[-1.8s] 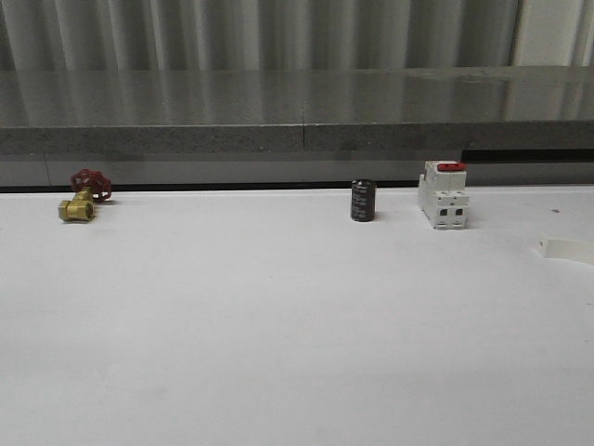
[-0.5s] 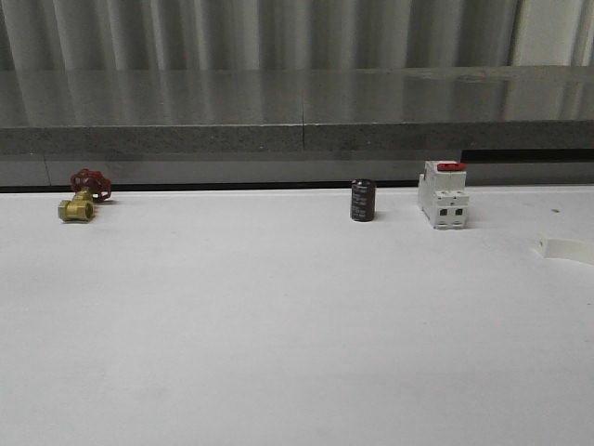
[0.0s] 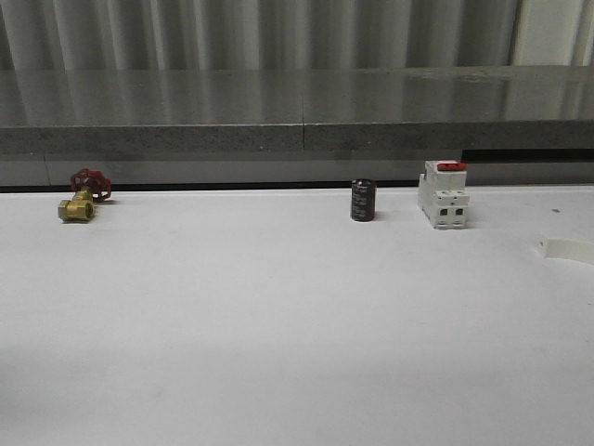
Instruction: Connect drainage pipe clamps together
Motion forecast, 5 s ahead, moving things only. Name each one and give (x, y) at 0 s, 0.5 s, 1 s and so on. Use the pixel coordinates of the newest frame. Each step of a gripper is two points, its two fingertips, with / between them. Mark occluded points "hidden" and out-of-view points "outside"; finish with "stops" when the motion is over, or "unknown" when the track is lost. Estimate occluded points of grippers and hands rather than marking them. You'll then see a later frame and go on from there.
white half-ring pipe clamp: hidden hidden hidden hidden hidden hidden (139, 227) (154, 247) (169, 266) (172, 270) (172, 270)
robot's left gripper: outside outside outside outside outside outside (121, 248)/(136, 246) (124, 266)/(157, 261) (107, 172)/(115, 171) outside outside

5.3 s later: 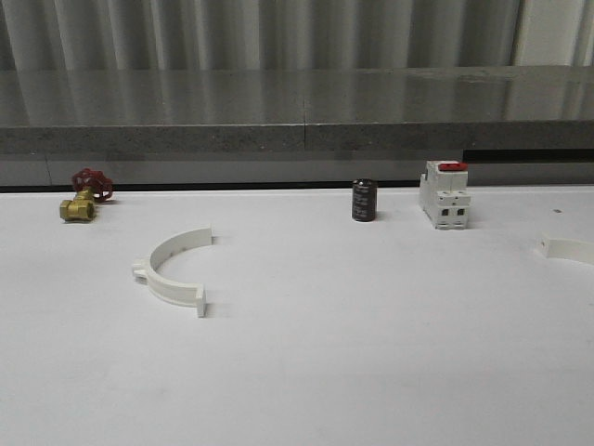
white half-ring pipe clamp: (572, 251) (572, 251) (572, 251) (572, 251) (571, 241) (570, 232) (526, 218) (416, 198) (329, 228) (268, 259) (251, 269)
robot's right gripper: outside outside outside outside outside outside (589, 228)/outside (433, 187)/(455, 190) (341, 224)/(362, 225) (283, 258)/(302, 259) (268, 267)/(288, 268)

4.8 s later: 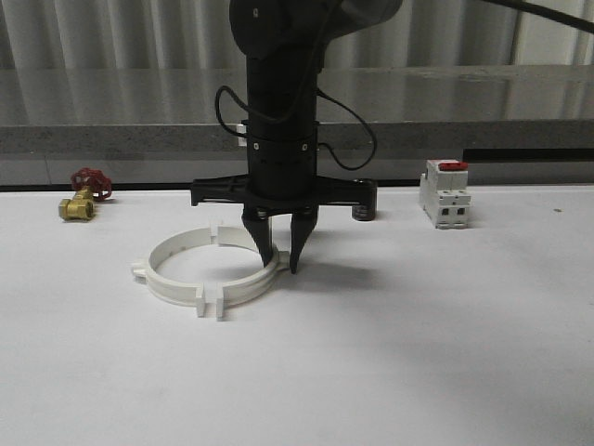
robot's right gripper: (270, 267)/(289, 268) (268, 267)/(287, 269) (257, 267)/(294, 270) (252, 214)/(280, 214) (325, 174)/(325, 174) (500, 143)/(500, 143) outside outside outside outside outside

